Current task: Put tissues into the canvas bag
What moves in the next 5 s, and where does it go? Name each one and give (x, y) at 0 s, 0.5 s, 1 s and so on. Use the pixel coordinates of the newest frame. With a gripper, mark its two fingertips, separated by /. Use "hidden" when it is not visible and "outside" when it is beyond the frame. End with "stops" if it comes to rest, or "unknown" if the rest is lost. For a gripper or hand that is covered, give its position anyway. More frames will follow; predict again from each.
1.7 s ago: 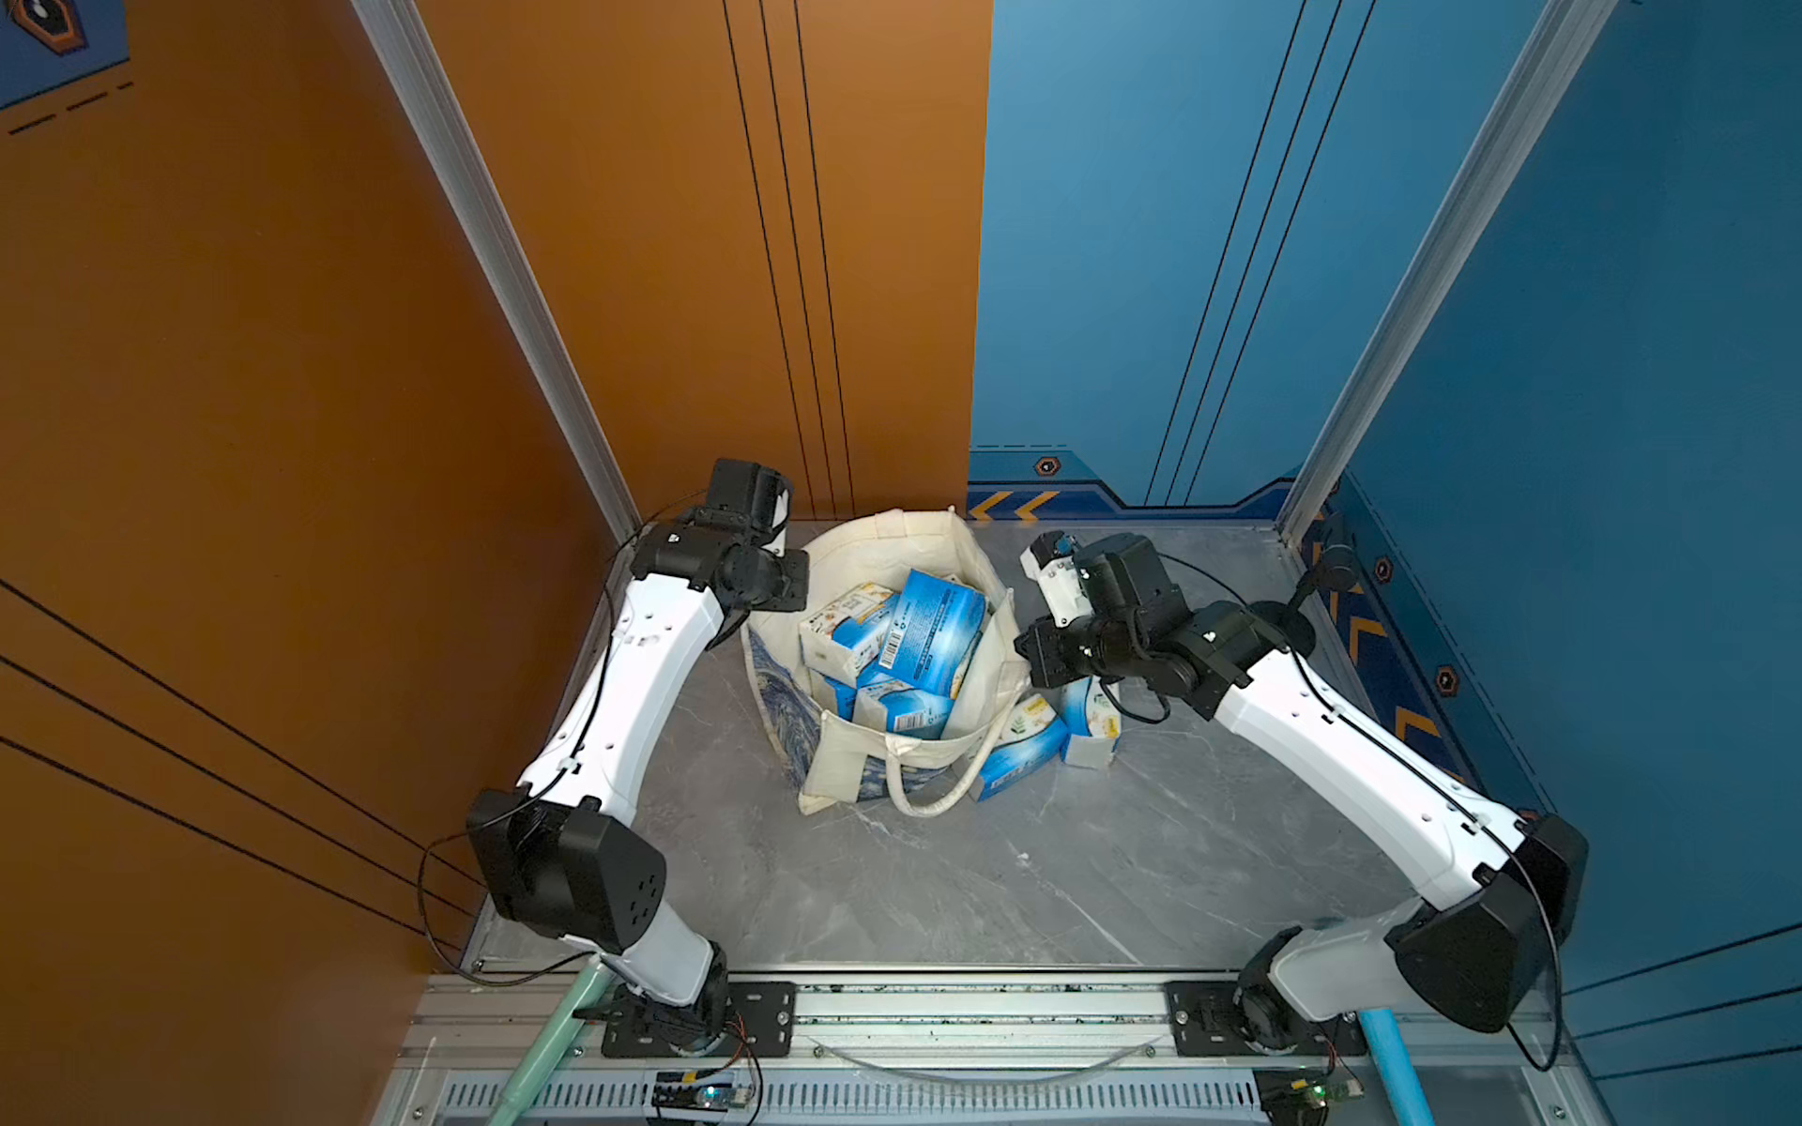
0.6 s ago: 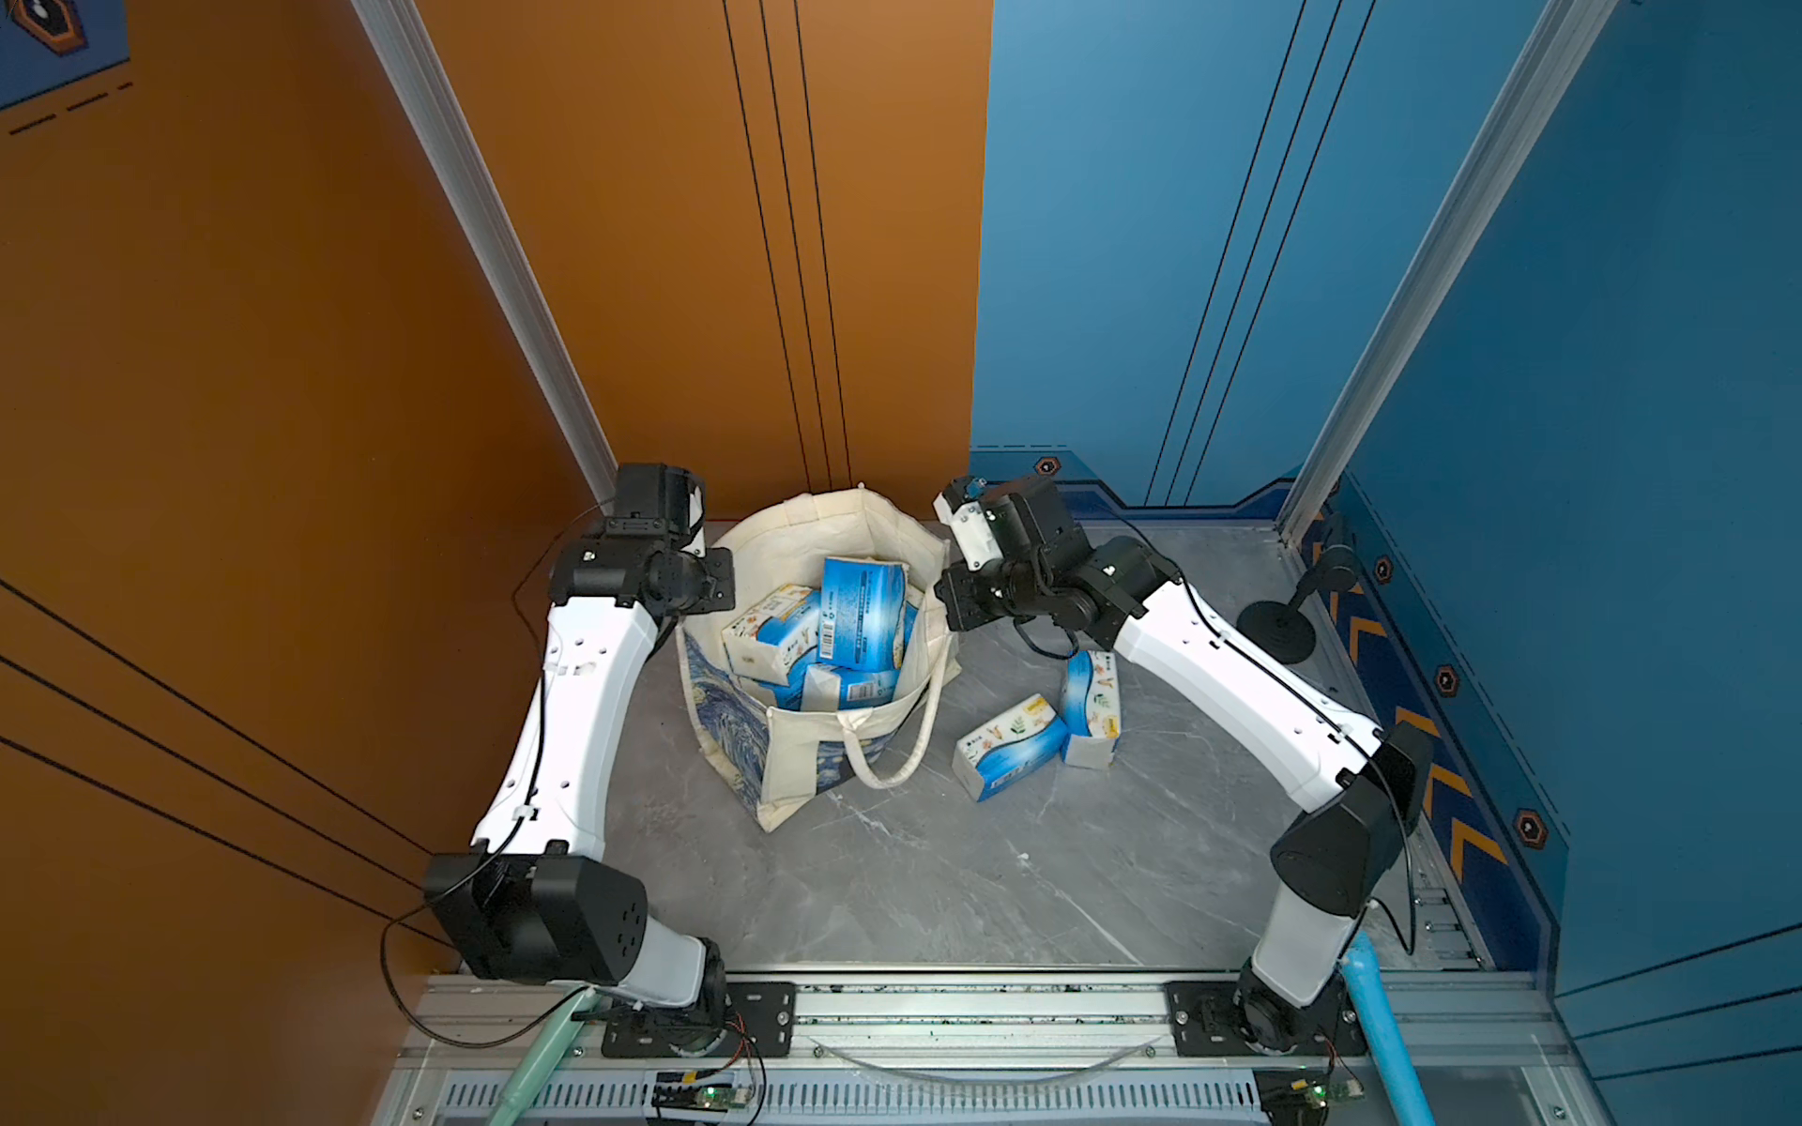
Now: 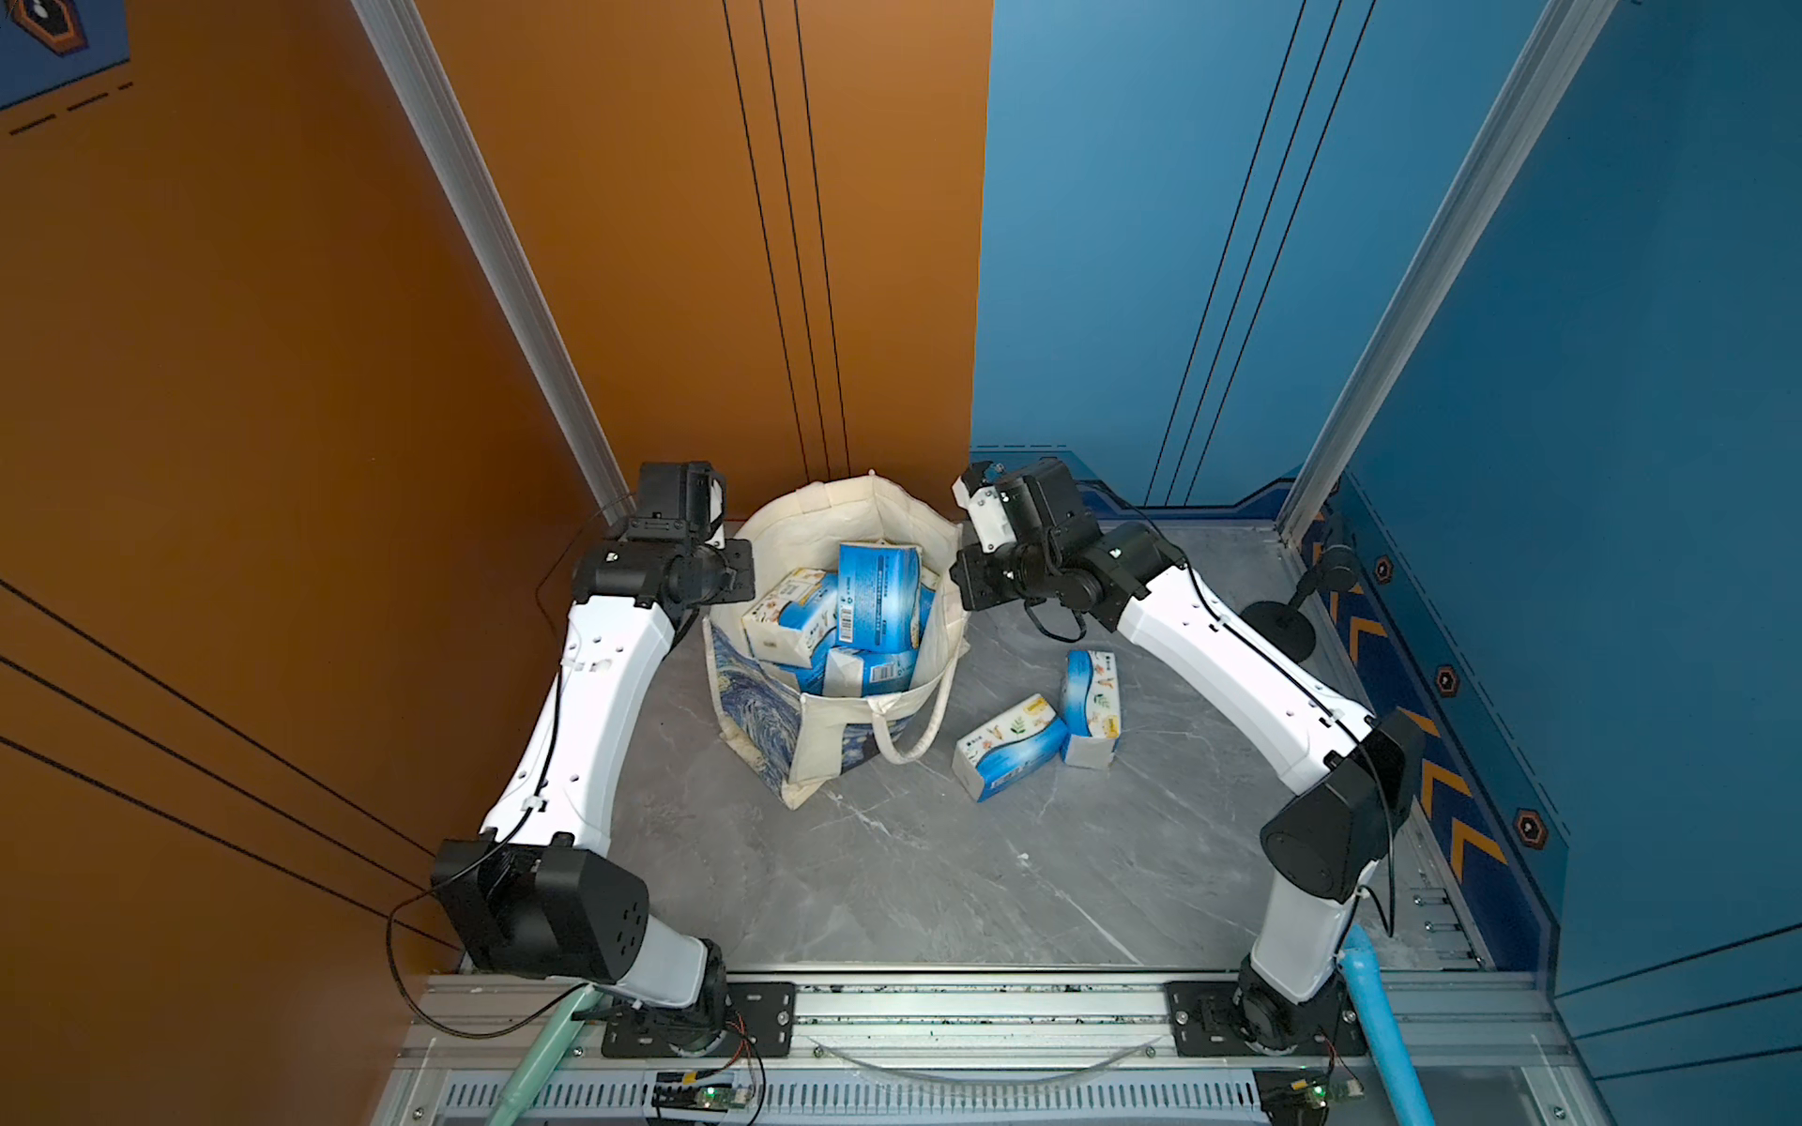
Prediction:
blue and white tissue pack: (1011, 746) (1011, 746) (1011, 746) (1011, 746) (1011, 746) (1011, 746) (1011, 746) (1011, 748) (1014, 760) (1048, 723) (924, 549)
robot's left gripper: (718, 572)/(735, 570) (691, 564)/(732, 561) (674, 559)/(725, 554) (788, 569)/(841, 582) (1019, 676)/(1070, 739) (999, 695)/(1049, 753) (989, 709)/(1037, 765) (986, 729)/(1030, 779) (1001, 748)/(1017, 765) (1028, 717)/(1046, 736) (894, 561)/(922, 577)
robot's right gripper: (952, 574)/(956, 572) (936, 581)/(965, 572) (941, 570)/(983, 557) (1097, 592)/(1150, 590) (1133, 652)/(1190, 659) (1144, 650)/(1199, 660) (1141, 649)/(1195, 659) (1142, 649)/(1196, 660) (1140, 652)/(1194, 663) (1134, 654)/(1188, 664) (1117, 657)/(1170, 665)

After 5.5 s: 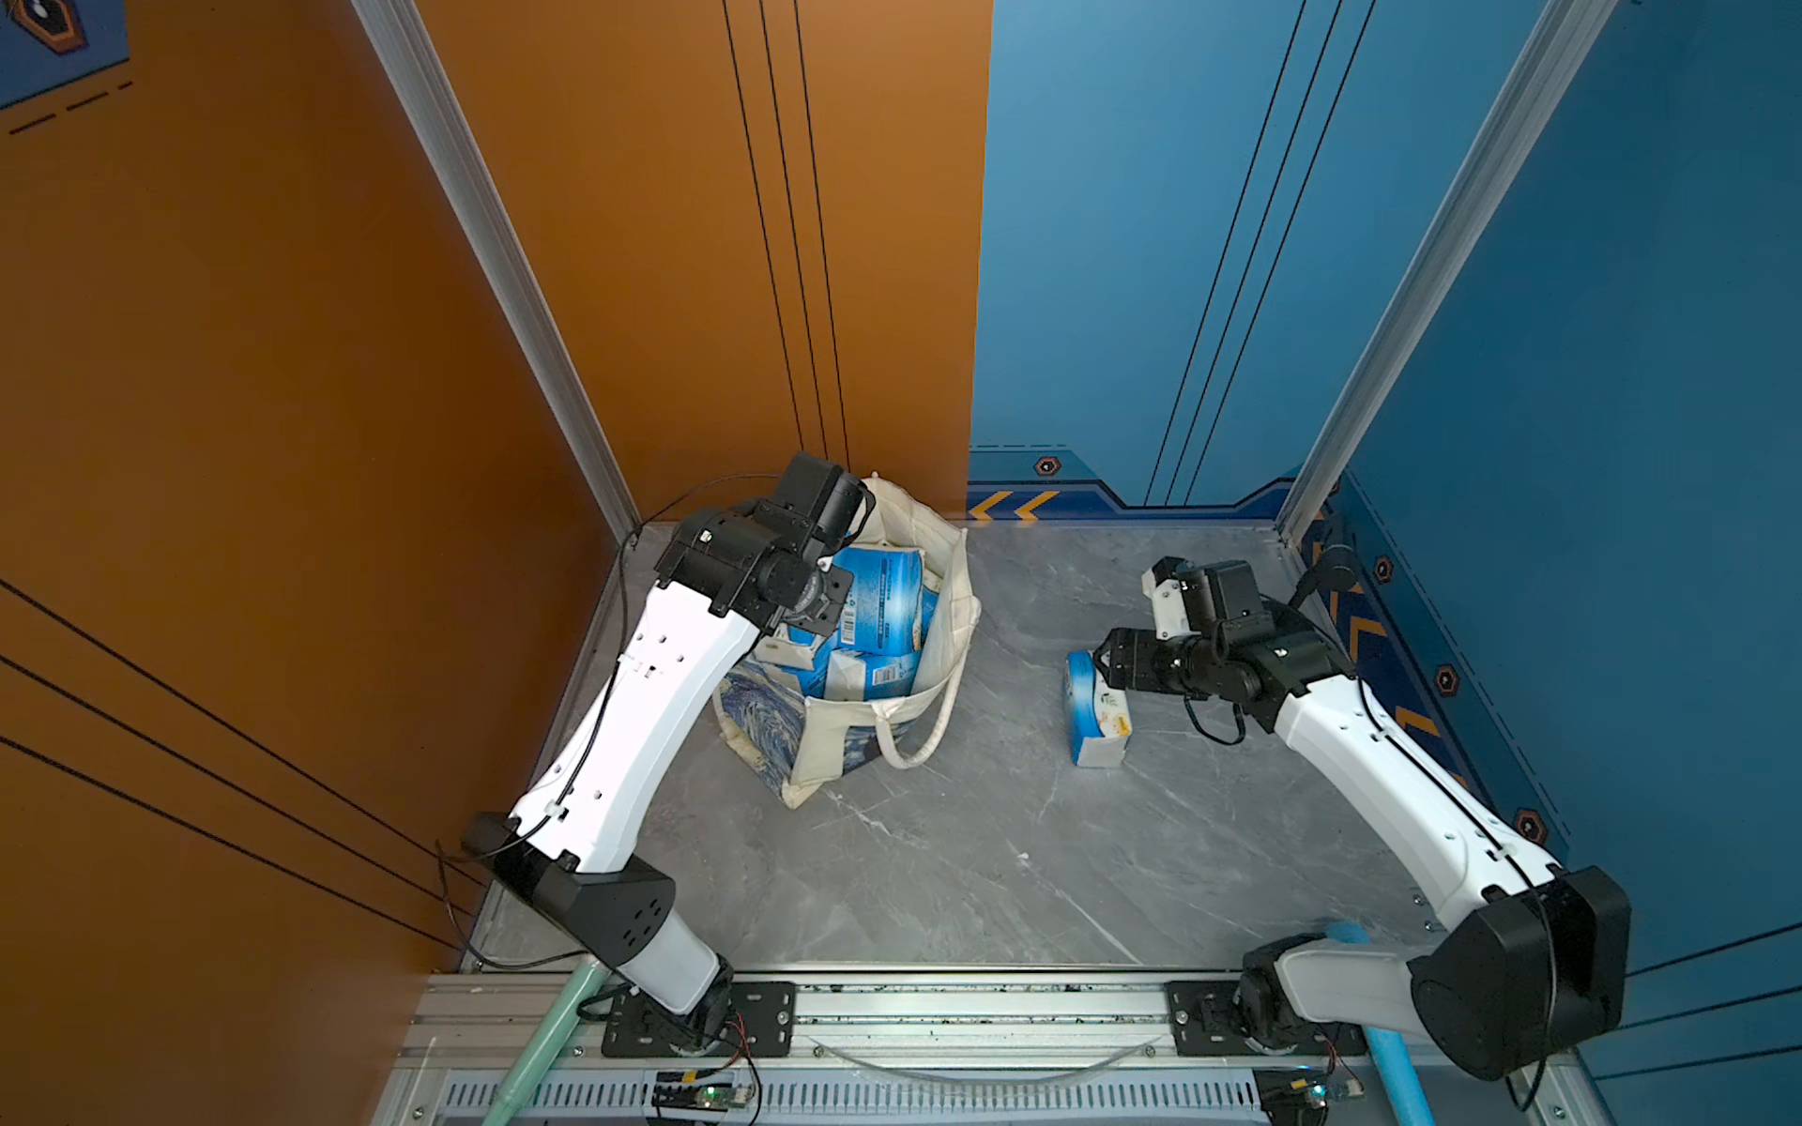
blue and white tissue pack: hidden (835, 611) (825, 619) (815, 621) (805, 614) (794, 614) (791, 616) (814, 643) (828, 659) stops
robot's left gripper: (786, 588)/(814, 598) (795, 593)/(819, 604) (805, 610)/(832, 620) (774, 628)/(824, 640) (741, 608)/(802, 623) (723, 590)/(786, 608) (730, 588)/(786, 605) (725, 567)/(791, 579) (739, 574)/(803, 584) (747, 576)/(810, 586) (715, 604)/(786, 608)
robot's right gripper: (1095, 658)/(1148, 663) (1090, 656)/(1143, 660) (1078, 662)/(1130, 664) (1075, 663)/(1128, 665) (1065, 660)/(1118, 661) (1064, 660)/(1117, 661) (1067, 658)/(1125, 658) (1075, 673)/(1140, 670) (1070, 687)/(1134, 683) (1066, 696)/(1126, 690) (1080, 694)/(1112, 691)

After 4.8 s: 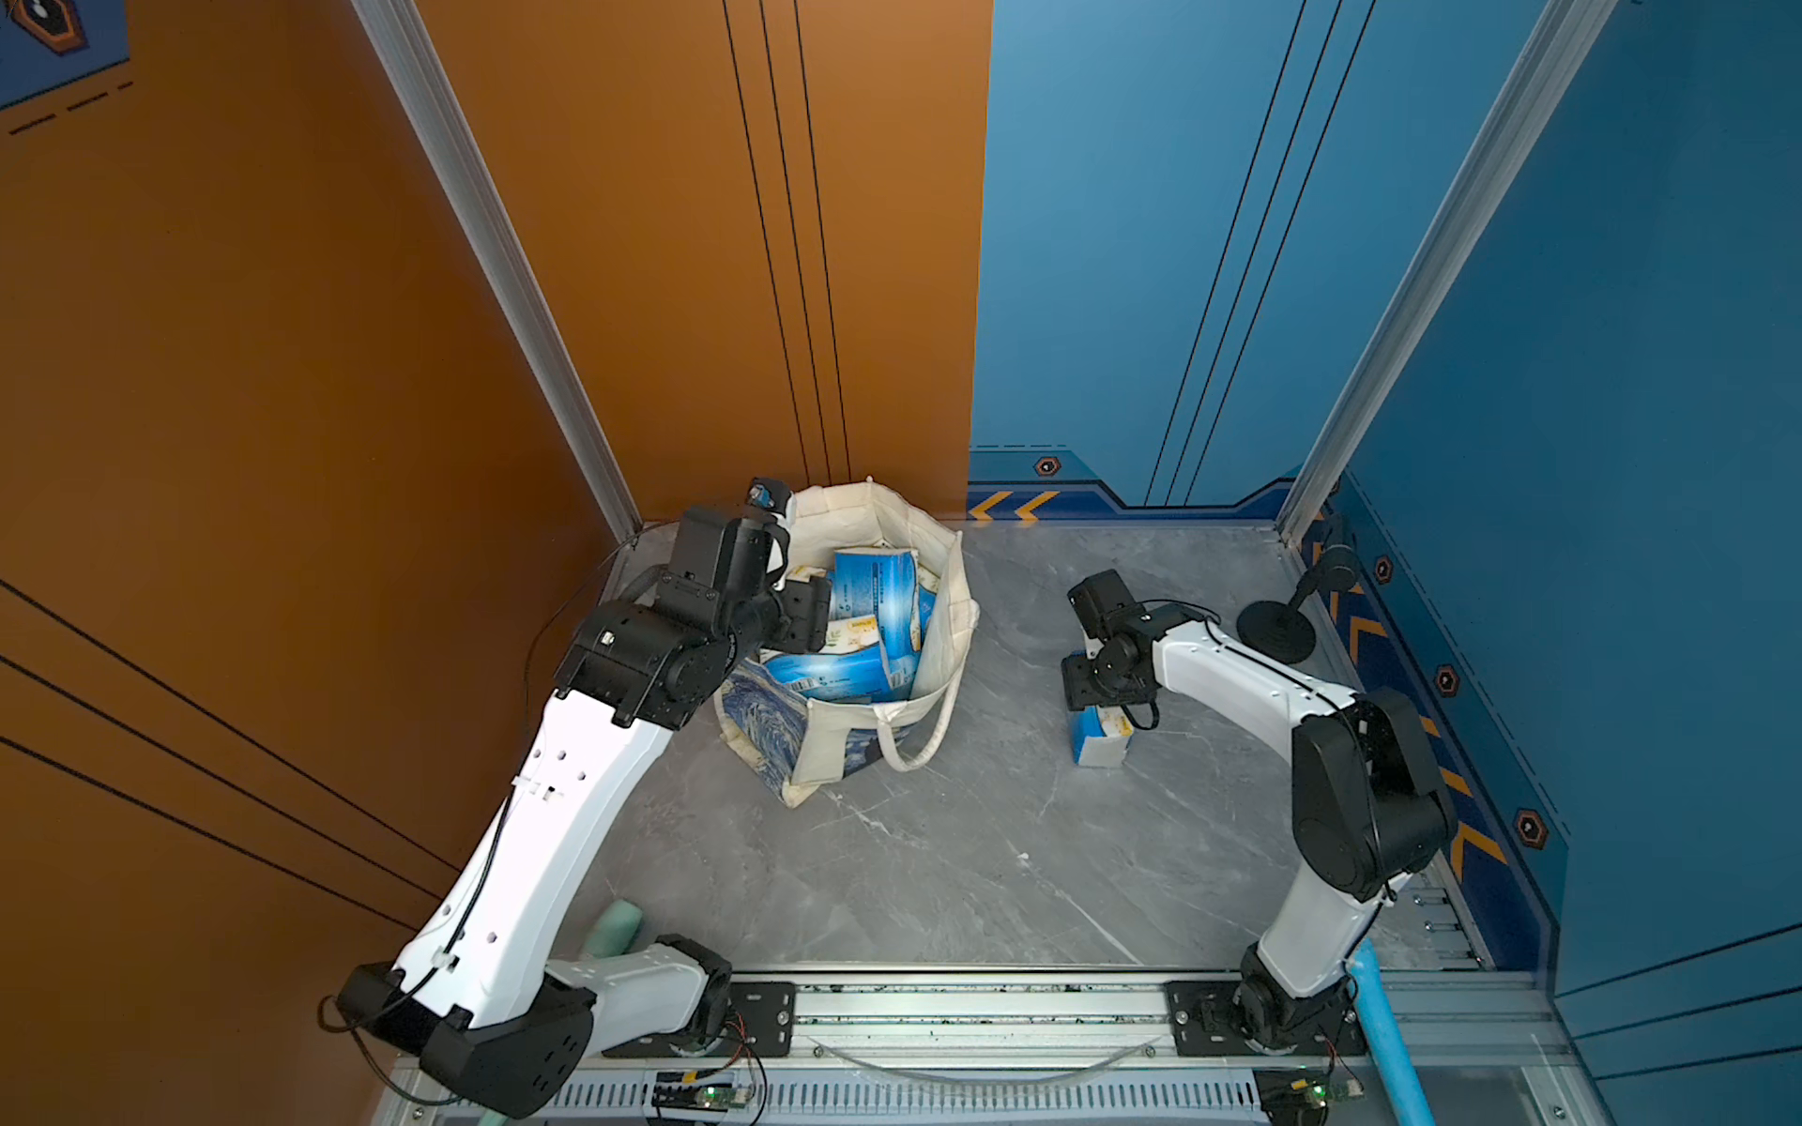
blue and white tissue pack: (1101, 707) (1101, 707) (1022, 627) (892, 578) (790, 546) (792, 562) (810, 569) (811, 571) (838, 589) (853, 614) (841, 607)
robot's left gripper: (756, 585)/(823, 595) (661, 627)/(735, 620) (656, 605)/(714, 596) (665, 569)/(725, 559) (687, 572)/(736, 562) (708, 568)/(741, 561) (726, 571)/(757, 566) (740, 569)/(749, 568) stops
robot's right gripper: (1073, 695)/(1118, 690) (1084, 690)/(1115, 688) (1113, 573)/(1147, 571) (878, 562)/(907, 547) (782, 530)/(811, 515) (786, 554)/(815, 542) (806, 550)/(835, 544) (800, 557)/(832, 550) (816, 579)/(867, 560) (901, 540)/(942, 528) (870, 608)/(895, 595)

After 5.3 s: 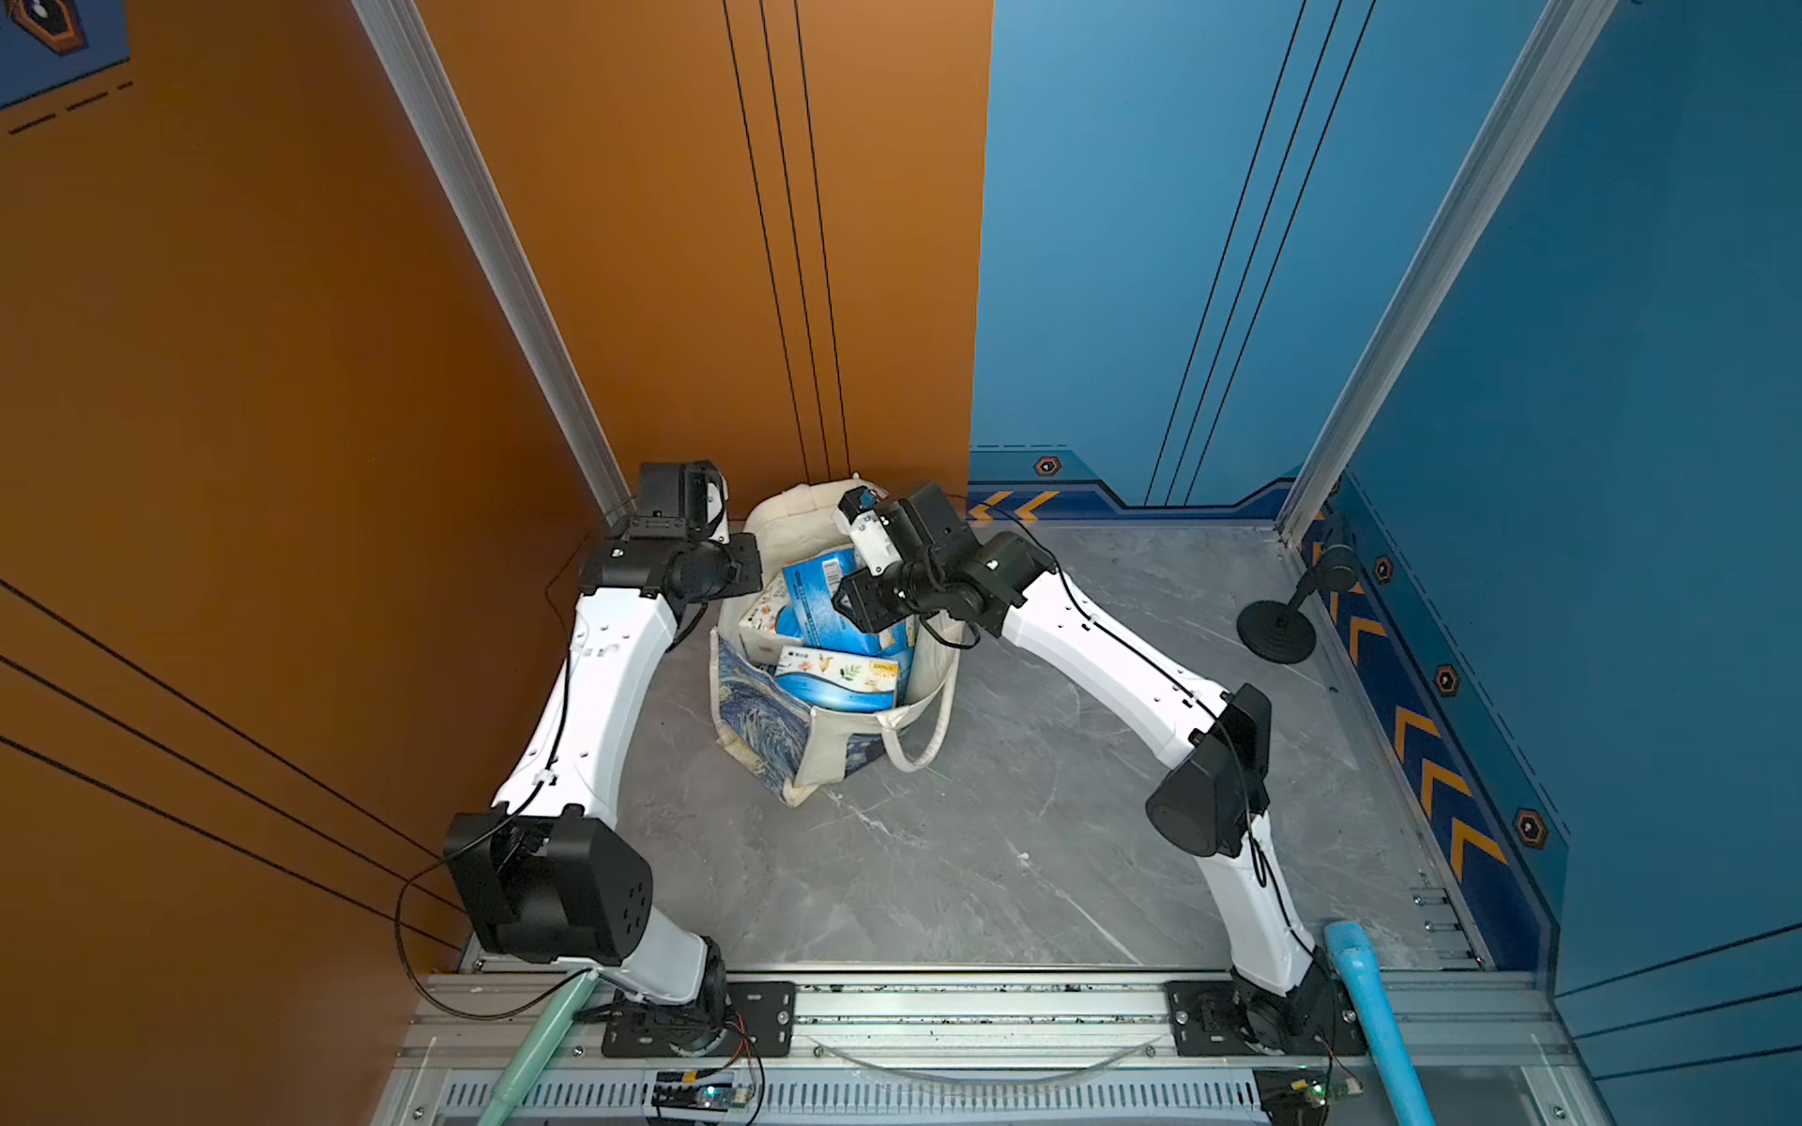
cream canvas tote bag: (839, 639) (836, 636) (839, 636) (839, 636) (839, 636) (839, 636) (869, 637) (945, 638) (990, 632) (1006, 626) (1015, 627)
blue and white tissue pack: (836, 678) (838, 678) (842, 681) (842, 681) (842, 681) (842, 681) (873, 678) (950, 669) (1000, 667) (1019, 672) (1026, 677)
blue and white tissue pack: (833, 602) (825, 606) (833, 611) (833, 611) (833, 611) (833, 611) (865, 607) (945, 598) (999, 598) (1019, 605) (1024, 610)
robot's left gripper: (740, 567)/(750, 566) (739, 568)/(748, 566) (727, 568)/(760, 564) (687, 544)/(739, 538) (636, 606)/(698, 595) (637, 656)/(697, 644) (637, 660)/(696, 646) (639, 660)/(697, 646) (665, 678)/(719, 666) (678, 678)/(734, 664) (693, 674)/(763, 667)
robot's right gripper: (834, 605)/(859, 592) (831, 613)/(857, 601) (936, 594)/(969, 577) (1074, 598)/(1114, 594) (1157, 599)/(1209, 608) (976, 643)/(1014, 634) (934, 651)/(952, 647) (1015, 619)/(1016, 619) (1070, 614)/(1099, 613) (1118, 597)/(1183, 598) (1207, 620)/(1273, 641)

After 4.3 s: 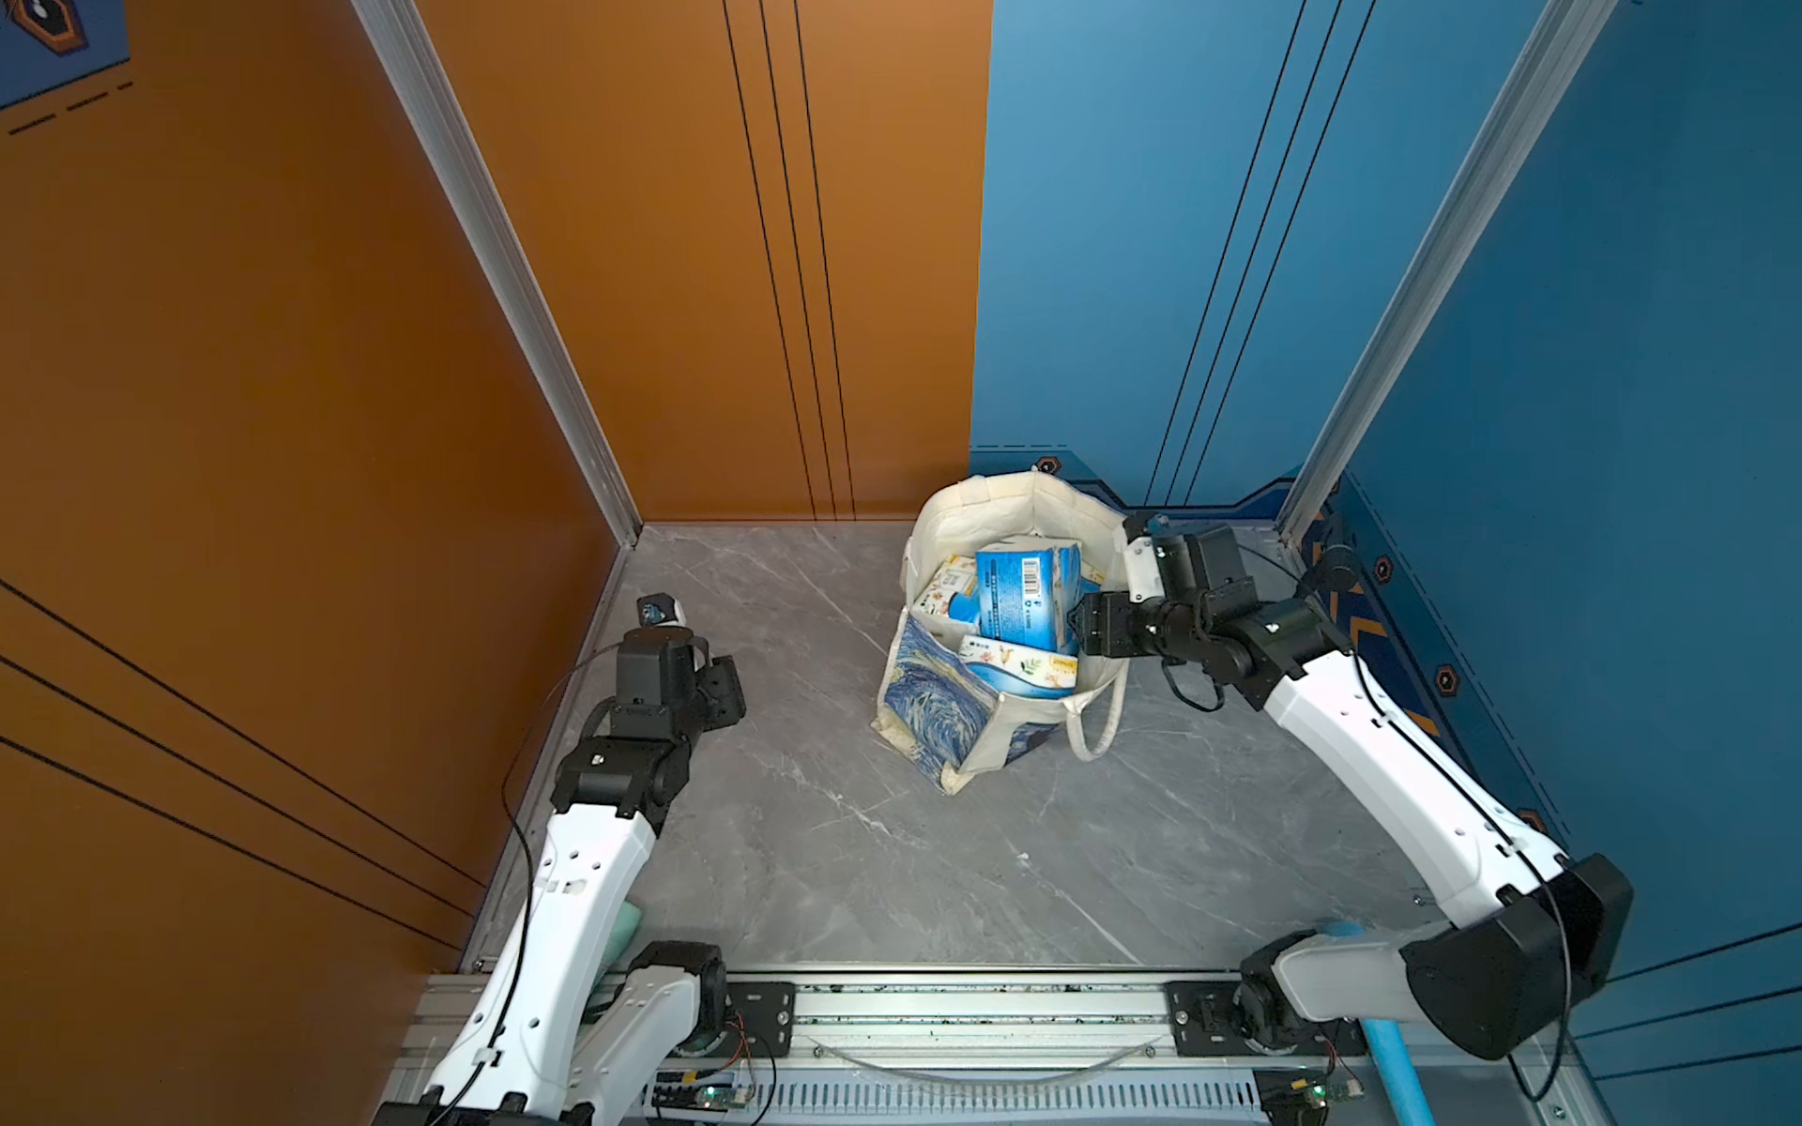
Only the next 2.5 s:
robot's left gripper: (674, 682)/(727, 669) (686, 672)/(758, 661) (701, 685)/(769, 681) stops
robot's right gripper: (1071, 617)/(1123, 615) (1204, 592)/(1274, 606) (1201, 627)/(1272, 653) (1194, 647)/(1265, 665) (1177, 682)/(1247, 693) (1181, 676)/(1251, 688)

